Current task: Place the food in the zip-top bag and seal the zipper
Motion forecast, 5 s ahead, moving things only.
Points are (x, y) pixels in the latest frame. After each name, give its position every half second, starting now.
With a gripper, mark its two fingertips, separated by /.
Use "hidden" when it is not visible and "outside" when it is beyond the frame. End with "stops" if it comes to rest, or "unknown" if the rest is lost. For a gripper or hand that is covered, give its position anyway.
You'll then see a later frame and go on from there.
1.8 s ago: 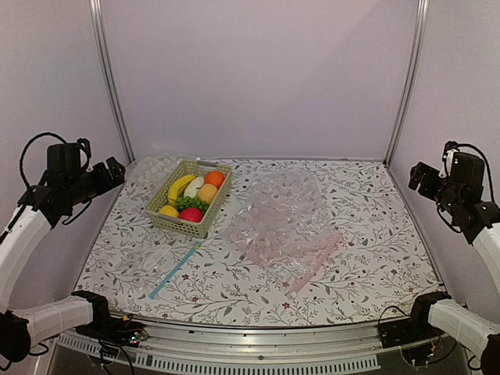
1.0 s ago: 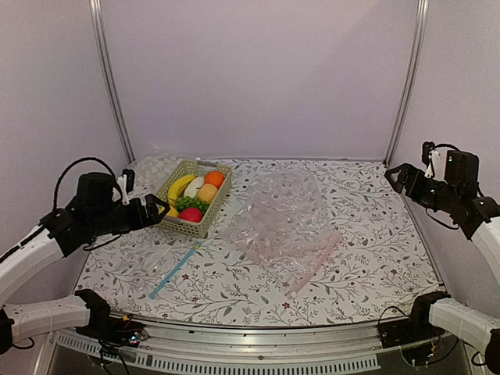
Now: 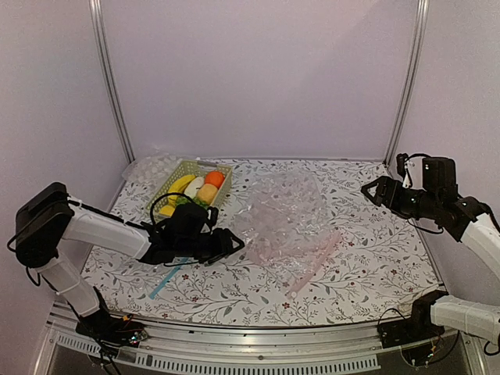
clear zip-top bag with pink zipper: (283, 242) (283, 242) (263, 224) (251, 222) (248, 199) (246, 202) (244, 201) (241, 208) (246, 218) (242, 237) (242, 241)
robot's left gripper: (231, 250)/(243, 244) (238, 242)/(238, 242) (237, 210)/(237, 210) (233, 195)/(233, 195) (230, 173)/(230, 173) (229, 175)/(229, 175) (225, 171)/(225, 171) (214, 173)/(220, 169) (191, 165)/(217, 180) (255, 207)/(264, 241) (268, 211)/(273, 234)
robot's right gripper: (362, 190)/(381, 199) (363, 189)/(381, 199) (348, 202)/(364, 206) (329, 205)/(339, 204) (296, 227)/(309, 212) (268, 238)/(288, 218) (270, 242)/(282, 231) (275, 234)/(275, 234) (281, 226)/(281, 226) (282, 234)/(282, 234) (283, 238)/(283, 238)

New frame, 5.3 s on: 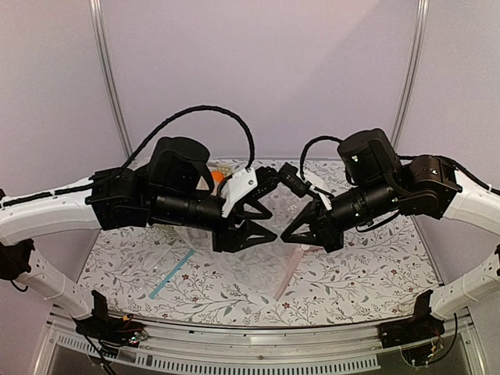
clear zip-top bag with pink zipper: (242, 244) (243, 253) (246, 260) (247, 247) (248, 244) (248, 243) (248, 245) (246, 250) (240, 258) (239, 260) (237, 260)
robot's left gripper: (271, 218)/(276, 238) (273, 227)/(274, 232) (268, 222)/(268, 222) (258, 208)/(258, 208) (253, 205)/(253, 205) (253, 204)/(253, 204) (253, 204)/(253, 204) (246, 184)/(263, 200) (258, 192)/(264, 204) (266, 207)/(269, 214) (268, 210)/(268, 210)
robot's right gripper: (283, 238)/(283, 238) (283, 233)/(283, 232) (284, 225)/(297, 206) (284, 200)/(297, 193) (278, 196)/(287, 192) (274, 196)/(280, 193) (277, 191)/(280, 190) (275, 202)/(277, 201) (274, 210)/(276, 208) (273, 204)/(275, 202) (271, 204)/(272, 203)

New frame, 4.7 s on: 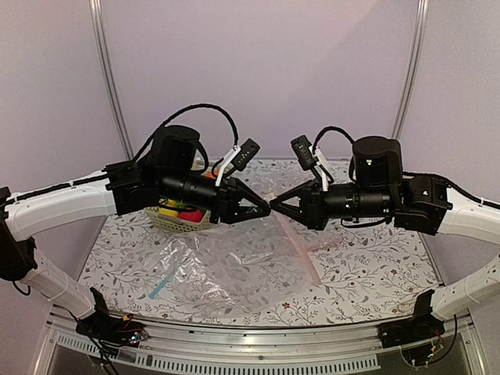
clear zip-top bag with pink zipper: (237, 260) (237, 259) (237, 256) (235, 247) (225, 235) (214, 228) (207, 225) (202, 227) (181, 241) (202, 252) (205, 254)
robot's left gripper: (267, 207)/(269, 211) (266, 209)/(266, 209) (256, 197)/(256, 197) (239, 185)/(239, 185) (212, 171)/(212, 171) (192, 165)/(192, 165) (181, 165)/(181, 165) (177, 166)/(177, 166) (199, 187)/(199, 187) (214, 198)/(214, 198) (223, 204)/(223, 204)
robot's right gripper: (272, 204)/(273, 203) (270, 205)/(272, 204) (269, 205)/(271, 204) (269, 206)/(271, 205) (270, 207)/(272, 206) (270, 207)/(272, 206) (271, 208)/(272, 206) (272, 209)/(274, 208) (272, 213)/(283, 205) (262, 215)/(275, 203) (247, 221)/(258, 208)

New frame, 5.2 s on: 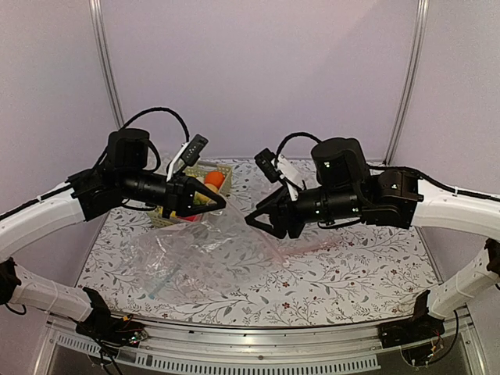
clear zip-top bag with pink zipper: (206, 255) (207, 255) (218, 249) (259, 222) (299, 192) (290, 200) (283, 203) (281, 203) (279, 204) (278, 203) (276, 197)
robot's left gripper: (225, 204)/(225, 204) (228, 205)/(228, 205) (231, 203)/(231, 205) (201, 165)/(218, 174) (205, 164)/(222, 168) (238, 181)/(253, 184) (253, 194)/(267, 195) (265, 208)/(276, 210) (262, 206)/(270, 207) (267, 207)/(267, 207) (240, 195)/(240, 195)
robot's right gripper: (246, 221)/(256, 210) (248, 223)/(255, 214) (251, 218)/(251, 218) (304, 193)/(304, 193) (338, 169)/(338, 169) (288, 203)/(288, 203) (276, 194)/(276, 194) (275, 193)/(275, 193) (275, 193)/(275, 193) (277, 196)/(277, 196) (298, 191)/(298, 191)

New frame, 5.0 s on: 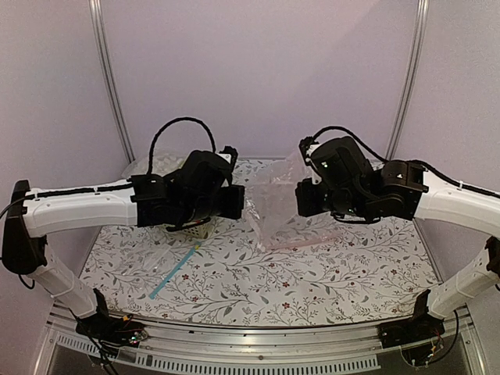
clear zip-top bag with pink zipper: (277, 198) (267, 189) (273, 192) (274, 195) (279, 200) (292, 212) (296, 230) stops
robot's left gripper: (241, 196)/(241, 196) (257, 189)/(257, 189) (265, 190)/(265, 190) (266, 192)/(266, 192) (243, 199)/(243, 199) (265, 209)/(265, 209) (251, 237)/(260, 240) (232, 212)/(251, 218) (171, 194)/(190, 190) (170, 203)/(189, 199) (176, 206)/(197, 206)
robot's right gripper: (298, 192)/(298, 192) (290, 192)/(304, 190) (271, 198)/(294, 194) (276, 192)/(290, 190) (299, 184)/(299, 184) (308, 192)/(308, 192) (287, 216)/(287, 216) (283, 217)/(283, 217) stops

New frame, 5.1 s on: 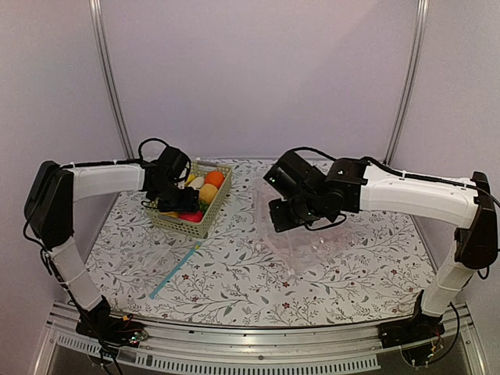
clear zip-top bag with pink zipper: (297, 230) (297, 230) (297, 230) (297, 230) (295, 225) (288, 221) (282, 217) (286, 218) stops
clear zip-top bag with pink zipper: (291, 209) (291, 209) (291, 209) (290, 209) (287, 209) (280, 207) (275, 205) stops
red apple: (191, 216) (190, 216) (189, 215) (188, 205) (210, 192) (242, 194) (252, 198) (259, 205) (276, 221) (312, 235) (316, 233)
robot's left gripper: (177, 209)/(198, 209) (180, 214)/(202, 216) (181, 214)/(200, 216) (174, 194)/(193, 195) (201, 184)/(217, 186) (239, 183)/(248, 186) (242, 191)/(255, 193) (250, 196)/(269, 200) (246, 198)/(269, 203) (244, 193)/(266, 200) (221, 168)/(243, 178)
robot's right gripper: (281, 216)/(281, 216) (280, 215)/(280, 215) (279, 216)/(279, 216) (279, 215)/(279, 215) (277, 211)/(277, 211) (270, 202)/(270, 202) (271, 193)/(271, 193) (266, 189)/(266, 189) (269, 192)/(269, 192) (273, 193)/(273, 193) (278, 195)/(278, 195)

